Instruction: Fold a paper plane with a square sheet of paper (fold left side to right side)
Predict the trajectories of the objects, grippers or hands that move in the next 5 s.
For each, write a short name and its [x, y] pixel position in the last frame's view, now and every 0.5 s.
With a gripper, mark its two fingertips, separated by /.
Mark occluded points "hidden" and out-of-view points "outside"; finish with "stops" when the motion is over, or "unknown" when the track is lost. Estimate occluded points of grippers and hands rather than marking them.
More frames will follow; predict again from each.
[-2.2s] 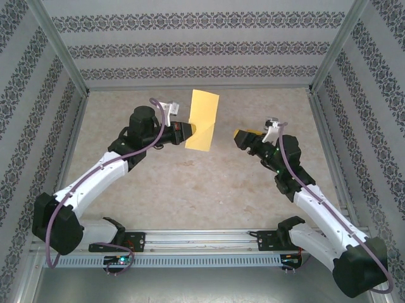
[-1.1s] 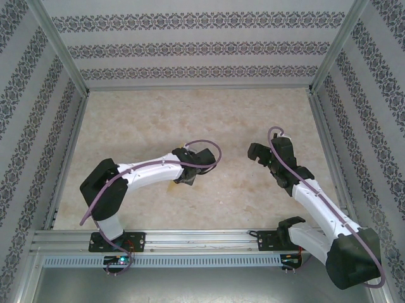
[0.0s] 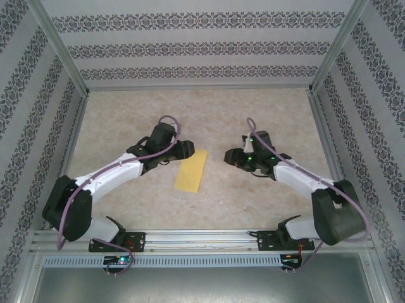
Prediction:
robot's left gripper: [183, 149]/[193, 148] [168, 152]/[178, 150] [166, 153]/[176, 151] [176, 169]/[183, 167] [180, 176]/[185, 175] [182, 176]/[186, 175] [185, 173]/[190, 171] [186, 168]/[192, 165] [188, 167]/[189, 166] [187, 168]/[187, 168] [185, 168]/[185, 168]
robot's right gripper: [225, 158]/[233, 162] [200, 168]/[200, 168] [201, 172]/[201, 172] [203, 171]/[203, 171] [203, 171]/[203, 171] [203, 171]/[203, 171] [203, 171]/[203, 171] [203, 171]/[203, 171] [203, 171]/[203, 171] [204, 164]/[211, 161] [194, 198]/[204, 182]

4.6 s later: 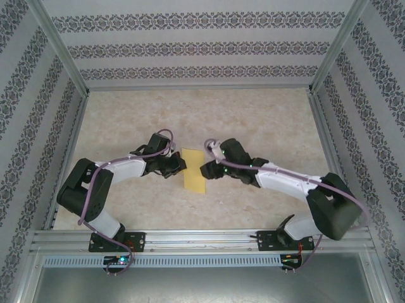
robot's left gripper: [186, 168]/[186, 168] [185, 168]/[185, 168] [185, 168]/[185, 168] [180, 165]/[184, 162] [184, 155]/[186, 154] [191, 164]/[192, 164] [193, 164]/[193, 164] stops
robot's right gripper: [202, 169]/[211, 164] [192, 199]/[202, 183] [184, 189]/[192, 178] [192, 184]/[192, 184] [191, 185]/[191, 185] [191, 186]/[191, 186] [197, 181]/[197, 181] stops

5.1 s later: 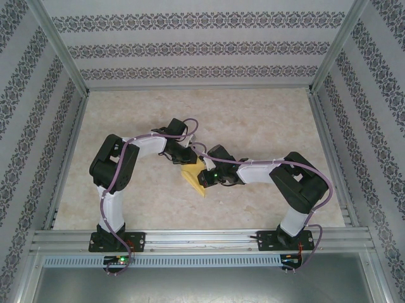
robot's left gripper: [195, 163]/[196, 163] [195, 155]/[196, 155] [193, 163]/[194, 162] [192, 165]/[193, 165] [192, 165]/[193, 165] [193, 165]/[193, 165] [192, 159]/[193, 159] [183, 172]/[184, 171] [191, 179]/[192, 178] stops

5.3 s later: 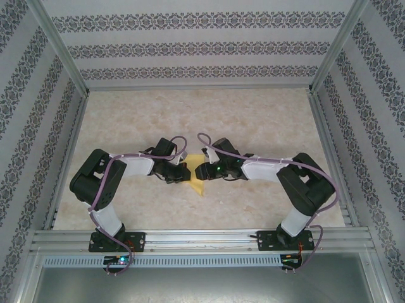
robot's left gripper: [190, 180]/[191, 180] [191, 180]/[191, 180] [191, 180]/[191, 180] [191, 179]/[192, 179] [192, 179]/[192, 179] [192, 179]/[192, 179] [192, 178]/[192, 178] [193, 172]/[194, 172] [198, 183]/[198, 183] [197, 183]/[198, 183] [192, 178]/[192, 178]
robot's right gripper: [197, 175]/[203, 174] [196, 185]/[197, 185] [195, 191]/[195, 191] [196, 193]/[197, 193] [197, 193]/[198, 193] [199, 194]/[200, 194] stops

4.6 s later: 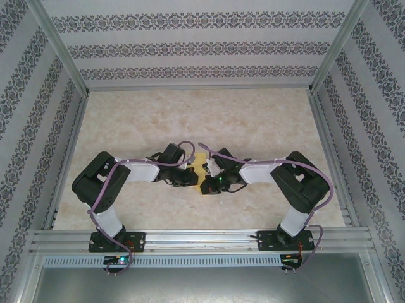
robot's left gripper: [197, 183]/[198, 183] [190, 176]/[190, 176] [178, 165]/[179, 165] [190, 172]/[191, 172] [189, 178]/[189, 178] [189, 177]/[189, 177] [190, 177]/[190, 177] [190, 177]/[190, 177] [190, 177]/[190, 177] [191, 177]/[191, 177] [188, 167]/[194, 166]
robot's right gripper: [202, 194]/[202, 194] [202, 194]/[202, 194] [201, 194]/[201, 194] [201, 194]/[201, 194] [201, 193]/[201, 193] [197, 186]/[197, 186] [194, 183]/[194, 183] [194, 184]/[194, 184] [199, 189]/[199, 189] [211, 194]/[211, 194] [209, 171]/[216, 170]

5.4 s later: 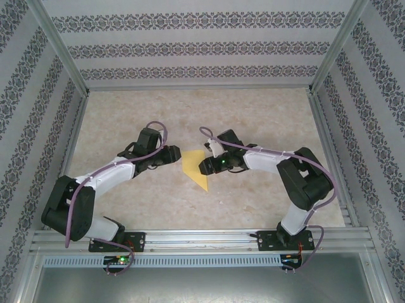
robot's left gripper: [172, 155]/[179, 154] [168, 158]/[177, 156] [172, 158]/[181, 155] [184, 157]/[187, 155] [186, 153]/[186, 153] [187, 152]/[187, 152] [187, 152]/[187, 152] [187, 152]/[187, 152] [184, 154]/[187, 152] [168, 149]/[172, 146] [174, 161]/[179, 158]
robot's right gripper: [201, 170]/[208, 168] [200, 172]/[205, 170] [204, 165]/[204, 165] [205, 166]/[205, 166] [208, 162]/[215, 161] [199, 181]/[209, 176] [195, 179]/[204, 173] [196, 178]/[203, 174] [200, 178]/[200, 178] [201, 179]/[201, 179] [198, 181]/[198, 181]

